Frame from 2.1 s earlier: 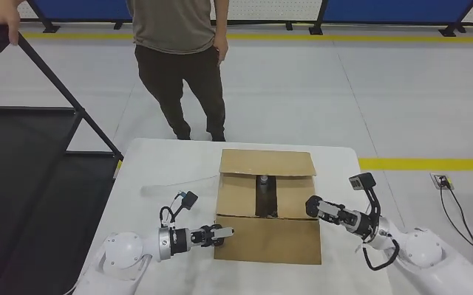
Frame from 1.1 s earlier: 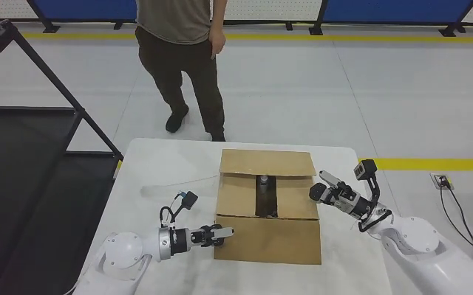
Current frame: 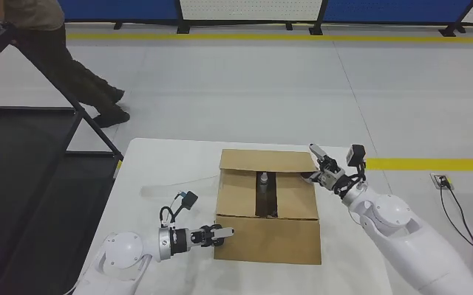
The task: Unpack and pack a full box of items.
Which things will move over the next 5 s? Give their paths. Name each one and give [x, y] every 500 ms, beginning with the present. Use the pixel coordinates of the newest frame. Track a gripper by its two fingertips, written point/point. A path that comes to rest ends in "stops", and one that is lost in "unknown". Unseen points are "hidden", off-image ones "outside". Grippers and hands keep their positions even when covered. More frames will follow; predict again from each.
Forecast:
robot's left gripper: [222, 234]/[232, 231] [222, 234]/[232, 231] [222, 234]/[232, 231] [222, 234]/[232, 231] [223, 236]/[234, 233] [226, 239]/[237, 235] [226, 240]/[237, 236] [220, 230]/[228, 233] [176, 216]/[178, 211] [181, 212]/[181, 203] [202, 209]/[207, 198]
robot's right gripper: [312, 145]/[305, 172] [308, 118]/[300, 148] [302, 114]/[298, 144] [302, 108]/[297, 139] [291, 109]/[294, 140] [291, 112]/[297, 143] [293, 112]/[299, 143] [286, 97]/[284, 128] [252, 116]/[254, 139] [244, 144]/[251, 159] [250, 178]/[262, 189]

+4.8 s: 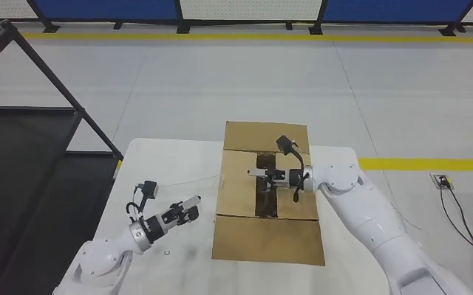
robot's left gripper: [195, 208]/[198, 197] [208, 211]/[215, 200] [212, 214]/[219, 205] [218, 222]/[226, 215] [173, 209]/[169, 202] [147, 208]/[126, 212] [185, 214]/[179, 215] [193, 210]/[191, 204] [192, 213]/[193, 204] stops
robot's right gripper: [249, 172]/[260, 183] [247, 182]/[262, 193] [240, 181]/[256, 195] [243, 166]/[251, 183] [230, 154]/[235, 173] [205, 159]/[212, 174] [199, 162]/[206, 180] [202, 160]/[206, 178] [240, 144]/[229, 156] [249, 144]/[237, 156] [248, 146]/[236, 157]

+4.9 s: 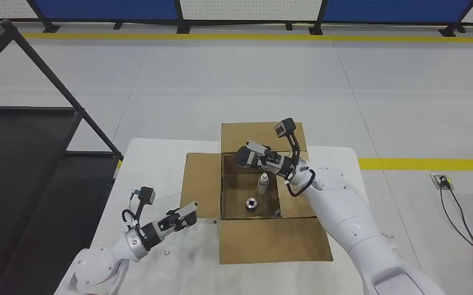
cardboard box: [261, 193] [261, 193] [261, 193] [261, 193] [261, 193] [261, 193] [262, 193] [271, 190] [281, 186] stops
small white bottle: [263, 184] [263, 184] [263, 184] [263, 184] [263, 184] [263, 184] [263, 184] [268, 182] [274, 179] stops
round metal collar: [251, 204] [251, 204] [251, 204] [251, 204] [251, 204] [251, 204] [251, 204] [257, 202] [263, 199] stops
silver metal cylinder: [282, 212] [282, 212] [282, 212] [282, 212] [282, 212] [282, 212] [282, 212] [286, 208] [292, 202] stops
robot's left gripper: [193, 213]/[195, 204] [193, 217]/[197, 208] [193, 217]/[197, 208] [193, 217]/[197, 208] [190, 218]/[193, 205] [188, 215]/[192, 202] [185, 202]/[190, 197] [232, 186]/[241, 173] [254, 185]/[272, 171] [232, 171]/[241, 158] [183, 168]/[174, 156]
robot's right gripper: [249, 144]/[237, 156] [259, 145]/[242, 152] [259, 145]/[242, 152] [265, 144]/[246, 150] [273, 135]/[252, 143] [295, 125]/[265, 136] [307, 119]/[269, 134] [362, 108]/[317, 120] [370, 109]/[327, 122] [354, 114]/[322, 133] [353, 121]/[329, 142]

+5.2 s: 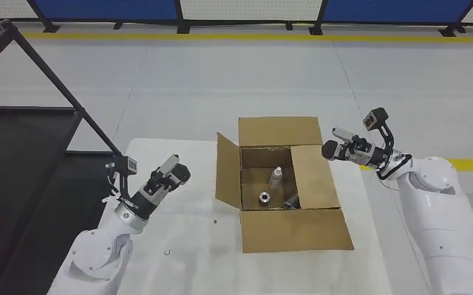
cardboard box: [283, 185] [283, 185] [279, 185] [265, 186] [256, 187] [256, 187] [256, 187] [256, 187] [257, 187] [261, 187] [264, 187]
small white bottle: [276, 178] [276, 178] [273, 178] [262, 179] [255, 181] [255, 181] hidden [255, 181] stops
round metal collar: [265, 198] [265, 198] [262, 198] [249, 200] [242, 201] [242, 201] [242, 201] [242, 201] [242, 201] hidden hidden
silver metal cylinder: [293, 201] [293, 201] [291, 202] [280, 205] [271, 207] [270, 206] [272, 207] [272, 207] [271, 206] hidden hidden
robot's left gripper: [184, 169]/[175, 157] [183, 169]/[168, 157] [185, 172]/[172, 161] [199, 178]/[189, 169] [225, 185]/[221, 178] [264, 184]/[279, 169] [266, 185]/[285, 168] [271, 188]/[290, 171] [285, 175]/[305, 164] [311, 179]/[339, 173] [327, 188]/[358, 180]
robot's right gripper: [335, 130]/[323, 150] [341, 148]/[343, 167] [323, 159]/[329, 177] [309, 164]/[315, 180] [316, 157]/[316, 172] [356, 146]/[342, 161] [366, 148]/[349, 163] [366, 148]/[350, 162] [371, 143]/[353, 157] [412, 145]/[388, 159] [455, 149]/[424, 163]

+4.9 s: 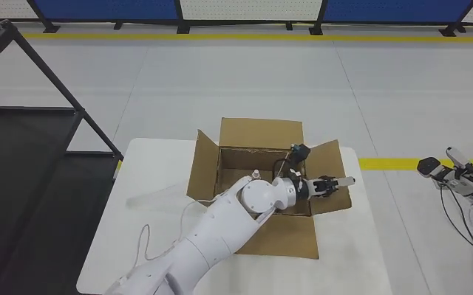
robot's left gripper: [326, 187]/[356, 180] [323, 187]/[355, 178] [323, 187]/[355, 178] [325, 191]/[358, 182] [326, 191]/[359, 182] [324, 196]/[358, 186] [320, 201]/[354, 190] [335, 186]/[370, 179] [323, 179]/[364, 184] [314, 182]/[353, 187] [265, 161]/[289, 167]
robot's right gripper: [452, 149]/[421, 163] [459, 146]/[427, 160] [459, 140]/[426, 156] [459, 140]/[426, 156] [459, 140]/[426, 156] [459, 140]/[426, 156] [459, 140]/[426, 156] [459, 140]/[426, 156] [459, 140]/[426, 156] [459, 140]/[426, 156] [415, 149]/[391, 146]

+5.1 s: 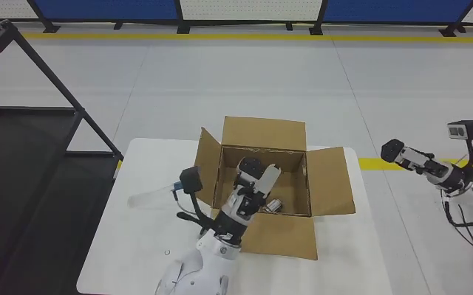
small white bottle: hidden [256, 180] [256, 180] [256, 180] [256, 180] [256, 180] [256, 180] [256, 178] [259, 166] [262, 162] [266, 163]
robot's left gripper: [253, 161]/[276, 169] [203, 175]/[214, 183] [163, 167]/[160, 166] [71, 184]/[50, 173] [65, 187]/[42, 175] [82, 194]/[70, 180] [86, 198]/[73, 187] [87, 195]/[74, 184] [99, 192]/[90, 181] [108, 190]/[103, 178] [103, 189]/[98, 177]
robot's right gripper: [405, 153]/[384, 147] [378, 150]/[358, 144] [332, 167]/[333, 149] [268, 187]/[292, 160] [260, 188]/[284, 162] [248, 193]/[273, 166] [243, 189]/[269, 166] [248, 185]/[260, 175] [255, 168]/[259, 163] [261, 158]/[265, 152] [269, 167]/[274, 160]

